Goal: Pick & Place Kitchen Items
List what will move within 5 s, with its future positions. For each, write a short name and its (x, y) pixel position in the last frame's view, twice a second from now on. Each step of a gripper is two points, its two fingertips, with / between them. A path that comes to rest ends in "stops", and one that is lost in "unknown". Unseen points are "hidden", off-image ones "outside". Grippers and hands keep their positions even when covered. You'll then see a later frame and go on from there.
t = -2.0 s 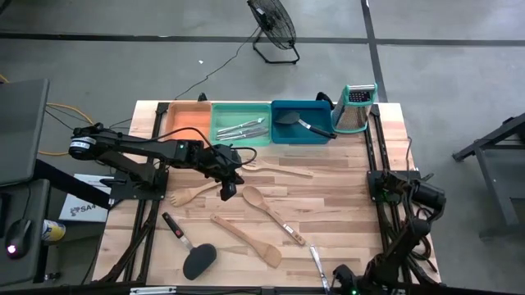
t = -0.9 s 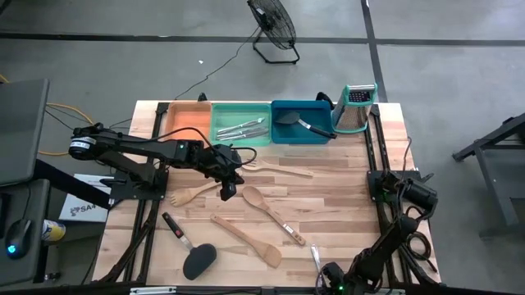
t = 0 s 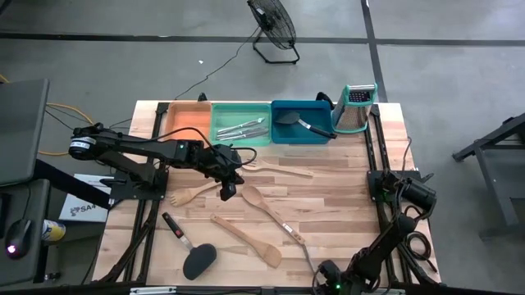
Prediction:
metal table knife: (313, 267) (300, 265) (297, 264) (296, 264) (295, 264) (294, 264) (292, 265) (289, 264) (284, 260) (277, 246) (275, 225)
robot's left gripper: (243, 182)/(243, 182) (243, 182)/(243, 182) (254, 203)/(254, 203) (275, 228)/(267, 238) (287, 253)/(277, 262) (291, 250)/(281, 259) (287, 250)/(279, 257) (280, 253)/(278, 254) (277, 251)/(275, 252) (272, 243)/(272, 243) (267, 224)/(266, 224)
robot's right gripper: outside (313, 293)/(313, 293) (310, 290)/(310, 290) (309, 292)/(309, 292) (308, 291)/(308, 291) (306, 292)/(307, 292) (303, 289)/(303, 289) (301, 287)/(301, 287) (299, 286)/(300, 286) (297, 283)/(300, 280) (307, 252)/(312, 249)

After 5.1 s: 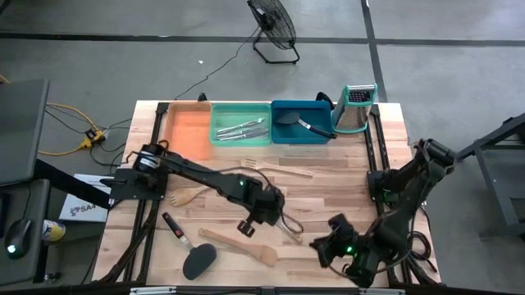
metal table knife: (275, 220) (265, 177) (256, 146) (248, 126) (244, 115) (244, 115) (246, 119) (246, 123) (244, 126) stops
robot's left gripper: (268, 218)/(267, 219) (266, 184)/(266, 184) (242, 145)/(242, 146) (235, 130)/(235, 130) (227, 122)/(227, 123) (228, 122)/(228, 122) (230, 123)/(230, 123) (230, 128)/(230, 128) (229, 128)/(230, 130) (227, 125)/(227, 127) (224, 117)/(225, 119)
robot's right gripper: (310, 244)/(315, 241) (320, 200)/(324, 197) (318, 175)/(322, 171) (316, 159)/(321, 156) (316, 155)/(321, 152) (315, 154)/(320, 151) (314, 154)/(319, 152) (312, 154)/(318, 152) (312, 154)/(318, 152) (310, 161)/(315, 157) (305, 170)/(308, 163)

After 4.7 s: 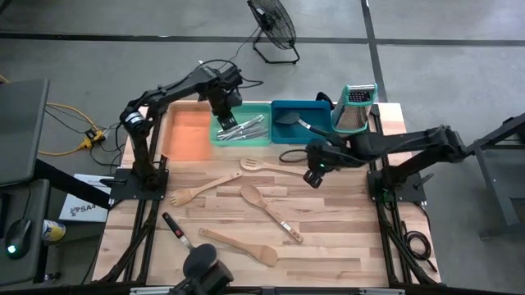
slotted wooden spoon: (275, 168) (275, 168) (275, 168) (275, 168) (275, 168) (275, 168) (275, 168) (279, 168) (287, 148) (289, 112) (288, 95)
robot's left gripper: (227, 122)/(228, 124) (221, 116)/(222, 118) (220, 114)/(221, 116) (220, 114)/(221, 116) (220, 114)/(221, 116) (220, 113)/(221, 116) (221, 113)/(221, 115) (221, 113)/(222, 115) (229, 115)/(230, 117) (255, 112)/(255, 114) (283, 103)/(282, 112)
robot's right gripper: (309, 164)/(313, 159) (303, 175)/(306, 165) (292, 179)/(295, 168) (291, 173)/(293, 162) (295, 180)/(297, 169) (297, 177)/(298, 171) (297, 177)/(298, 174) (299, 178)/(300, 175) (308, 167)/(310, 164) (309, 141)/(311, 138) (299, 126)/(301, 123)

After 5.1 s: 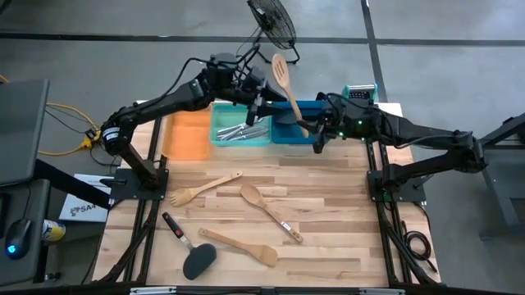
slotted wooden spoon: (288, 93) (279, 91) (280, 92) (276, 94) (248, 93) (208, 102) (190, 113) (187, 122) (188, 126) stops
robot's left gripper: (286, 100)/(285, 110) (292, 98)/(291, 109) (291, 103)/(291, 107) (289, 105)/(289, 108) (250, 97)/(253, 100) (201, 102)/(205, 105) (189, 119)/(193, 121) (182, 130)/(185, 131) (180, 129)/(187, 133) (183, 128)/(191, 132) (194, 138)/(200, 143)
robot's right gripper: (298, 123)/(299, 120) (287, 121)/(288, 118) (287, 121)/(288, 118) (287, 126)/(291, 116) (300, 126)/(308, 114) (301, 123)/(311, 112) (302, 123)/(311, 113) (302, 122)/(312, 113) (302, 122)/(313, 113) (303, 124)/(313, 114) (305, 126)/(315, 116)

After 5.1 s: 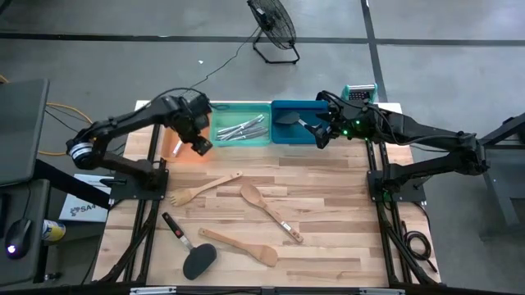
large black spatula: (190, 247) (190, 247) (190, 247) (190, 247) (190, 247) (190, 247) (194, 244) (202, 244) (226, 233) (258, 191) (270, 179)
robot's left gripper: (196, 143)/(202, 149) (196, 179)/(197, 187) (191, 203)/(187, 213) (182, 221)/(175, 231) (176, 218)/(164, 230) (176, 217)/(169, 225) (174, 219)/(171, 224) (179, 225)/(176, 230) (207, 226)/(205, 232) (257, 197)/(257, 204) (277, 193)/(277, 200)
robot's right gripper: (305, 126)/(315, 116) (307, 132)/(316, 121) (306, 135)/(315, 123) (308, 146)/(316, 134) (311, 169)/(318, 156) (312, 190)/(319, 177) (314, 216)/(322, 203) (322, 233)/(330, 220) (332, 237)/(338, 222) (322, 221)/(328, 204) (291, 206)/(297, 187)

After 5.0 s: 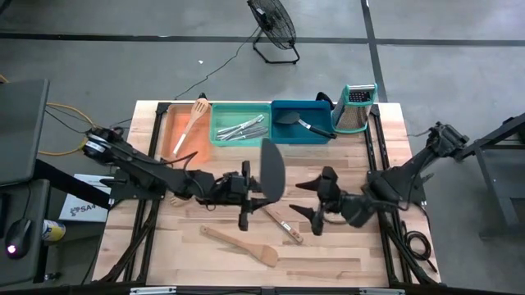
large black spatula: (270, 179) (266, 180) (268, 179) (270, 178) (272, 174) (281, 160) (304, 133) (304, 125) stops
robot's left gripper: (277, 193)/(277, 200) (280, 192)/(280, 200) (280, 192)/(280, 199) (280, 191)/(280, 198) (280, 191)/(280, 198) (272, 169)/(276, 189) (257, 151)/(265, 168) (251, 131)/(259, 144) (258, 132)/(262, 144) (255, 132)/(257, 144) (253, 134)/(255, 147)
robot's right gripper: (291, 206)/(297, 187) (280, 207)/(282, 187) (269, 206)/(271, 190) (270, 199)/(272, 189) (270, 199)/(271, 194) (288, 186)/(290, 181) (327, 163)/(330, 160) (331, 147)/(334, 144) (336, 137)/(337, 136) (329, 128)/(330, 127) (332, 125)/(333, 123)

